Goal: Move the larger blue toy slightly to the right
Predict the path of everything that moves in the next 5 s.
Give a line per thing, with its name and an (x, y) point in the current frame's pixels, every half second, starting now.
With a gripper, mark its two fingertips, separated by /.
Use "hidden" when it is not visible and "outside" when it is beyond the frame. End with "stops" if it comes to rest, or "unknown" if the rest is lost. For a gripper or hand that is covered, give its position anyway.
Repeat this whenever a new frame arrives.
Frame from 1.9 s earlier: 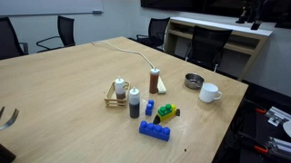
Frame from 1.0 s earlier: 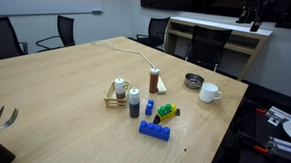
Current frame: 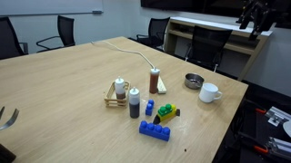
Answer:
gripper: (242, 28)/(251, 39) (229, 41)/(238, 54) (205, 58)/(206, 71) (203, 58)/(204, 71) (197, 65)/(197, 80) (192, 73)/(191, 90) (189, 75)/(189, 93) (172, 90)/(172, 109) (171, 90)/(171, 110) (170, 102)/(172, 121) (167, 107)/(170, 126)

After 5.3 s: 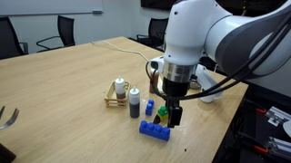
large blue toy block: (155, 131) (155, 131) (155, 131) (155, 131) (155, 131) (155, 131) (154, 128) (155, 115) (164, 95) (174, 88) (177, 89)
gripper: (167, 107)/(170, 126) (161, 111)/(163, 130) (157, 119)/(159, 138) (155, 121)/(158, 139) (154, 119)/(157, 137) (154, 122)/(155, 135) (153, 125)/(154, 131) (153, 114)/(153, 121) (164, 87)/(162, 92) (177, 85)/(174, 89) (178, 86)/(175, 90)

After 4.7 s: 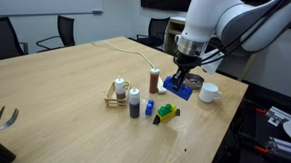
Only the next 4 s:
large blue toy block: (177, 89) (177, 89) (179, 87) (179, 90) (179, 94) (177, 97) stops
gripper: (178, 86)/(175, 90) (178, 86)/(175, 90) (181, 84)/(177, 86) (185, 88)/(180, 89) (181, 91)/(176, 92) (181, 94)/(174, 94) (183, 93)/(172, 94) stops

